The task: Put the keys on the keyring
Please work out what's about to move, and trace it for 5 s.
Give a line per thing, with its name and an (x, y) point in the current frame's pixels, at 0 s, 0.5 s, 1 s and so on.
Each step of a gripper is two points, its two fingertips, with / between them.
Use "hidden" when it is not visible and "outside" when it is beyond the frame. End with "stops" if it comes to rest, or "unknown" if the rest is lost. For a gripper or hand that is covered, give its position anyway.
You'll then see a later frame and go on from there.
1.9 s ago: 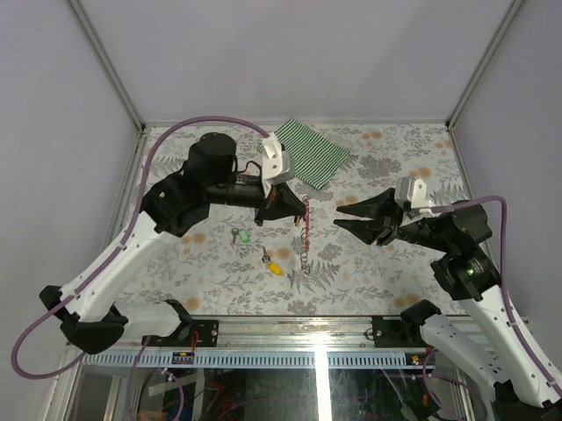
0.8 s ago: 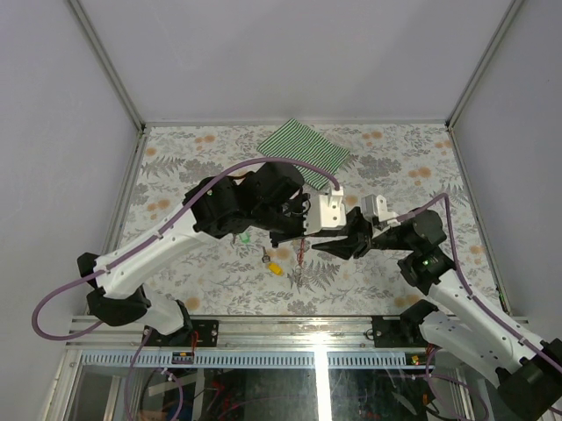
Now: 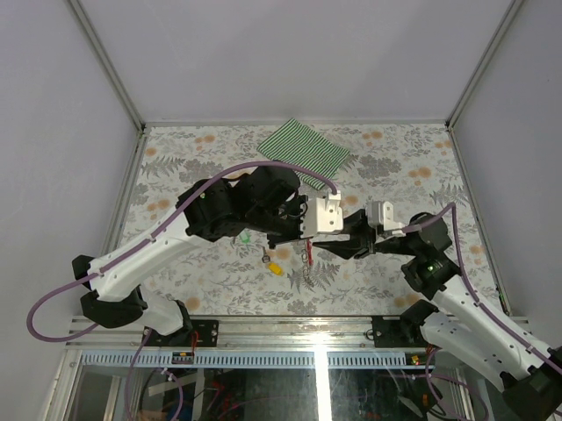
metal keyring with red handle: (307, 254) (306, 256) (306, 257) (305, 258) (310, 258) (310, 259) (312, 260) (312, 260) (315, 254) (315, 245) (313, 245)
key with yellow tag: hidden hidden hidden hidden (302, 244) (303, 244) (303, 245) hidden hidden (305, 226) (305, 228)
key with black head: hidden hidden hidden hidden (299, 235) (300, 235) (302, 235) (301, 234) (303, 228) stops
robot's left gripper: (304, 235)/(304, 236) (306, 239)/(306, 240) (306, 241)/(306, 241) (303, 239)/(303, 246) (301, 231)/(302, 245) (308, 235)/(309, 248) (307, 239)/(307, 244) (307, 242)/(307, 242) (308, 239)/(308, 239) (307, 229)/(308, 236) (306, 220)/(309, 234)
robot's right gripper: (312, 242)/(313, 231) (309, 241)/(309, 234) (306, 242)/(306, 241) (307, 243)/(307, 243) (311, 242)/(311, 242) (311, 244)/(311, 244) (312, 243)/(312, 243) (313, 242)/(313, 242) (315, 233)/(315, 233) (316, 222)/(316, 222) (316, 226)/(316, 226)

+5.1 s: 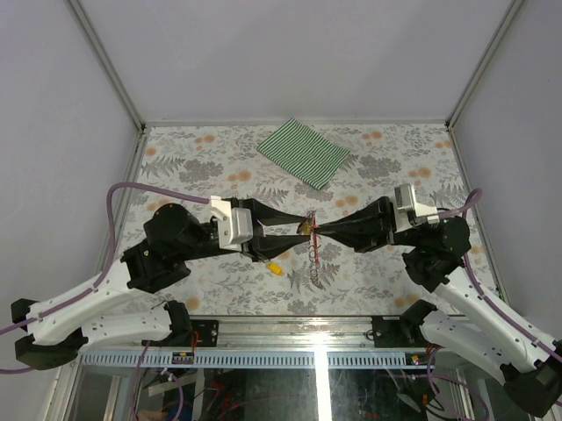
metal keyring with red handle: (313, 246) (316, 251) (318, 255) (317, 257) (304, 258) (301, 258) (303, 259) (300, 259) (303, 259) stops
key with yellow tag: (306, 228) hidden hidden (308, 245) (297, 247) hidden hidden hidden hidden hidden hidden
robot's left gripper: (310, 222)/(312, 236) (316, 229)/(317, 236) (319, 236)/(319, 237) (318, 237)/(318, 237) (314, 238)/(314, 238) (304, 242)/(304, 242) (302, 242)/(302, 242) (303, 243)/(303, 243) (303, 243)/(303, 244) (303, 243)/(303, 243) (298, 236)/(298, 245)
robot's right gripper: (316, 228)/(316, 228) (319, 232)/(319, 232) (320, 234)/(320, 234) (332, 244)/(333, 232) (324, 247)/(325, 234) (315, 249)/(316, 236) (310, 248)/(310, 236) (307, 245)/(307, 238) (305, 244)/(305, 242) (305, 242)/(305, 242) (310, 237)/(310, 237)

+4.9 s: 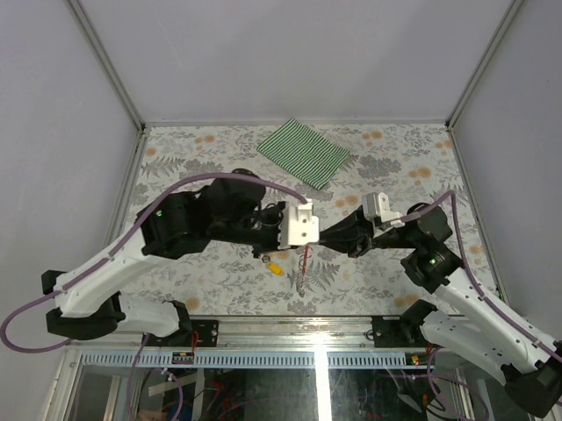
metal keyring with red handle: (304, 259) (313, 261) (316, 267) (318, 266) (319, 265) (321, 263) (321, 254) (321, 248) (320, 246) (319, 245) (322, 252)
key with yellow tag: hidden (306, 237) (309, 242) (310, 245) (311, 247) (312, 248) (315, 238) (317, 231) (317, 231) (316, 230) (321, 235)
key with black head: hidden (303, 239) (309, 239) (310, 238) (312, 236) (313, 234) (313, 225) (313, 220) (315, 222) (317, 224) (322, 230)
robot's left gripper: (300, 238)/(299, 244) (299, 230)/(299, 245) (311, 238)/(310, 250) (314, 244)/(313, 255) (312, 249)/(312, 249) (313, 245)/(313, 245) (317, 236)/(317, 236) (320, 229)/(320, 229) (310, 224)/(312, 234) (314, 215)/(317, 229) (320, 224)/(321, 237)
robot's right gripper: (308, 238)/(308, 238) (317, 239)/(317, 239) (318, 246)/(318, 246) (320, 249)/(320, 249) (322, 249)/(322, 249) (323, 238)/(323, 238) (324, 224)/(324, 224) (324, 212)/(324, 212) (324, 215)/(324, 215) (326, 222)/(326, 222) (329, 229)/(329, 229)

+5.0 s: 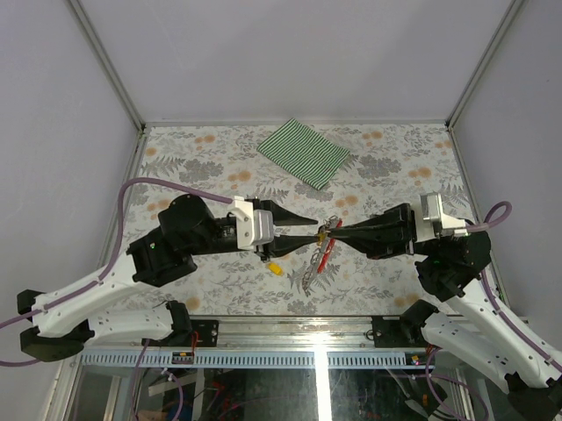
key with yellow tag: (321, 235) (321, 238) (321, 240) (319, 242) (318, 245) hidden hidden hidden hidden (307, 247) (311, 246)
key with black head: (322, 231) (322, 231) (322, 232) (322, 232) (323, 231) hidden hidden hidden hidden (305, 235) (308, 235)
robot's left gripper: (321, 225)/(322, 237) (325, 232)/(325, 243) (323, 232)/(324, 243) (323, 234)/(323, 241) (327, 239)/(327, 240) (321, 232)/(321, 233) (314, 237)/(314, 237) (313, 238)/(313, 238) (312, 237)/(312, 237) (307, 232)/(307, 242) (311, 228)/(313, 239)
robot's right gripper: (329, 230)/(329, 230) (329, 233)/(329, 233) (328, 233)/(328, 233) (327, 236)/(327, 236) (328, 238)/(328, 236) (333, 242)/(334, 231) (323, 240)/(324, 229) (315, 241)/(315, 229) (313, 238)/(313, 238) (315, 238)/(315, 238) (318, 237)/(318, 237)

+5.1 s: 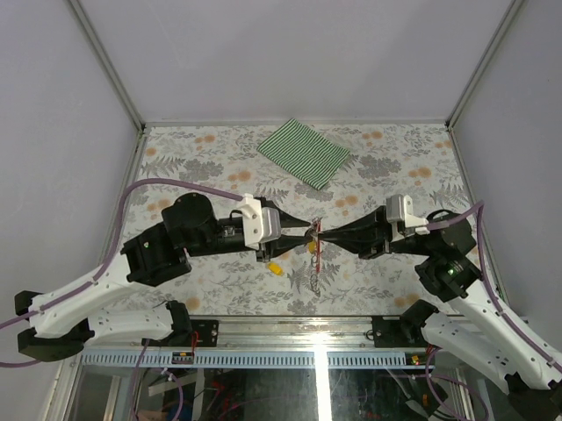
metal keyring with red handle: (316, 254) (323, 247) (334, 249) (334, 269) (332, 274) (328, 274) (327, 274) (328, 274) (344, 274) stops
key with yellow tag: (312, 246) (321, 236) (333, 242) hidden hidden hidden hidden hidden (324, 258) stops
key with black head: (309, 235) (320, 229) (333, 238) hidden hidden (312, 246) stops
robot's left gripper: (313, 227)/(315, 238) (301, 214)/(309, 227) (264, 207)/(278, 212) (251, 221)/(267, 224) (245, 226)/(262, 228) (237, 228)/(260, 226) (232, 230)/(258, 226) (229, 232)/(256, 228) (229, 235)/(256, 231) (233, 239)/(257, 237) (244, 246)/(267, 247)
robot's right gripper: (319, 234)/(319, 234) (327, 227)/(327, 227) (338, 241)/(338, 241) (338, 257)/(338, 257) (320, 254)/(320, 254) (315, 255)/(327, 250) (308, 269)/(322, 266) (315, 275)/(332, 272) (331, 267)/(351, 262) (320, 253)/(341, 247) (328, 260)/(348, 254)

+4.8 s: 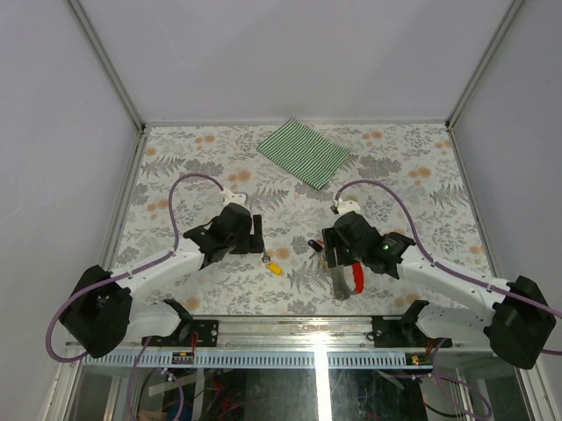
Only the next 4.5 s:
metal keyring with red handle: (345, 274) (345, 274) (345, 274) (345, 274) (345, 274) (341, 274) (335, 276) (328, 273) (322, 270) (322, 270)
key with yellow tag: (324, 258) (324, 258) hidden hidden (324, 258) (323, 258) hidden hidden (303, 259) (303, 259)
robot's left gripper: (240, 244)/(263, 243) (248, 247)/(271, 248) (249, 247)/(272, 248) (249, 247)/(272, 248) (251, 245)/(274, 246) (269, 243)/(289, 245) (287, 239)/(304, 242) (292, 241)/(308, 245) (302, 243)/(313, 246) (310, 245)/(312, 245)
robot's right gripper: (327, 257)/(347, 251) (329, 268)/(348, 263) (328, 274)/(348, 269) (330, 277)/(349, 272) (332, 275)/(342, 272) (327, 275)/(337, 273) (323, 276)/(332, 274) (312, 273)/(320, 270) stops

